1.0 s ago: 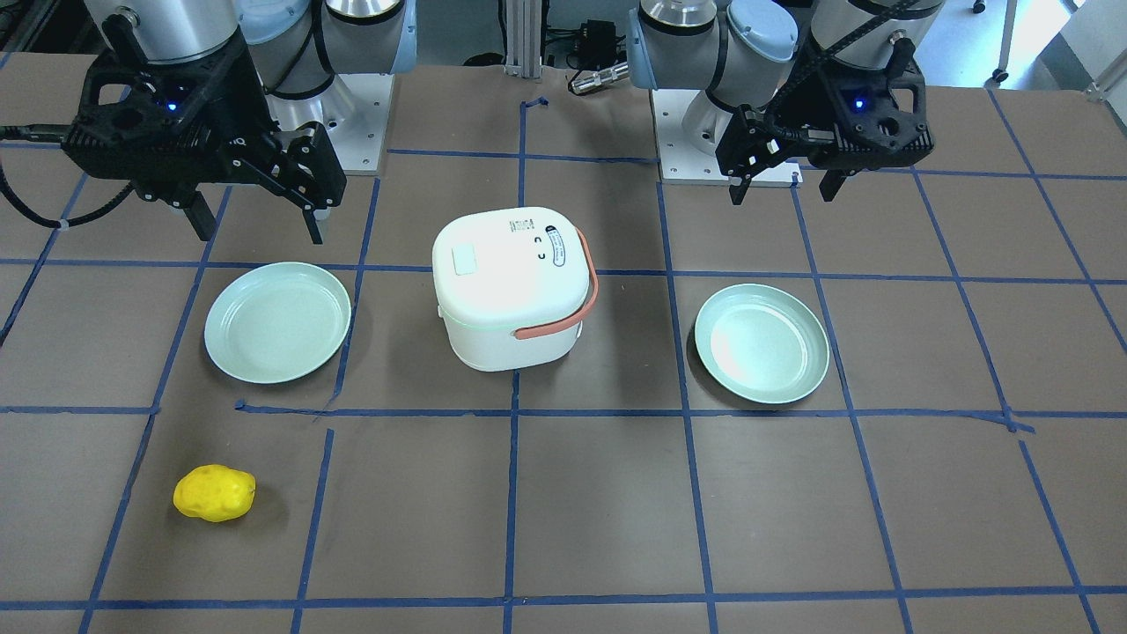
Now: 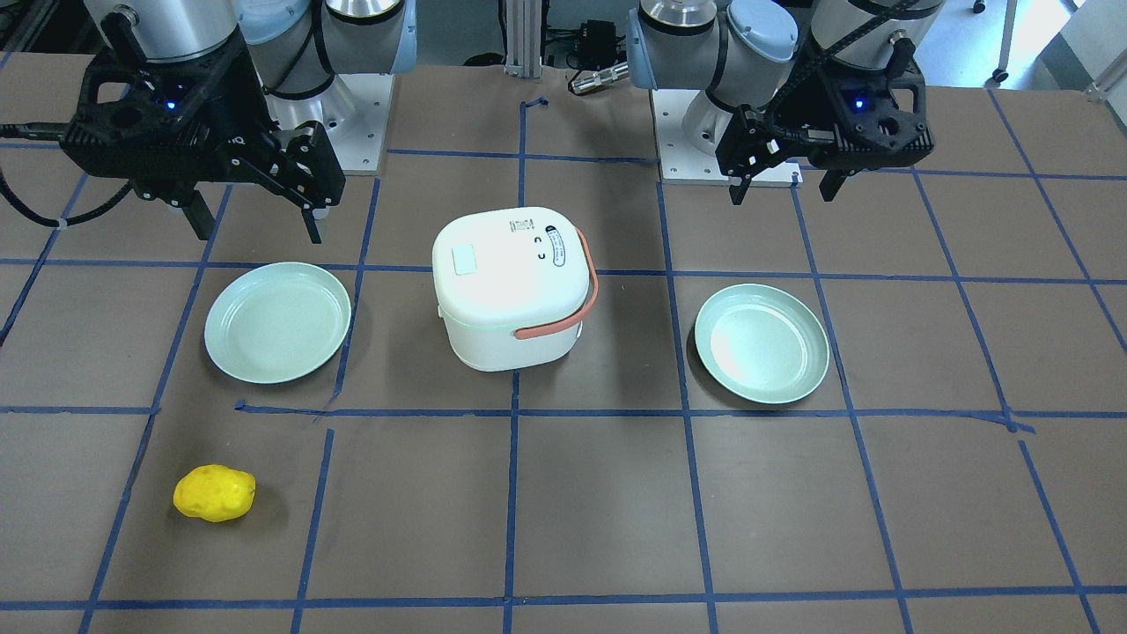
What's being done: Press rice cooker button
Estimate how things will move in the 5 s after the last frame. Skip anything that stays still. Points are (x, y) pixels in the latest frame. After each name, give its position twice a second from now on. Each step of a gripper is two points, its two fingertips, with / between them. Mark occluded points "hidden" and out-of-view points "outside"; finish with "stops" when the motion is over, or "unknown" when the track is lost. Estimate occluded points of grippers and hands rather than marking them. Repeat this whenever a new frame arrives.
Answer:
white rice cooker lid: (511, 259) (511, 259) (511, 259) (511, 259) (511, 259) (511, 259) (511, 259) (511, 259) (511, 259) (522, 250) (545, 232)
robot's right gripper: (315, 237)/(212, 233) (318, 236)/(215, 232) (323, 233)/(230, 230) (346, 232)/(332, 232) (435, 233)/(434, 233) (462, 248)/(460, 248) (463, 251)/(460, 251) (465, 253)/(460, 253) (465, 256)/(461, 256) (466, 257)/(446, 258) (430, 251)/(355, 254)

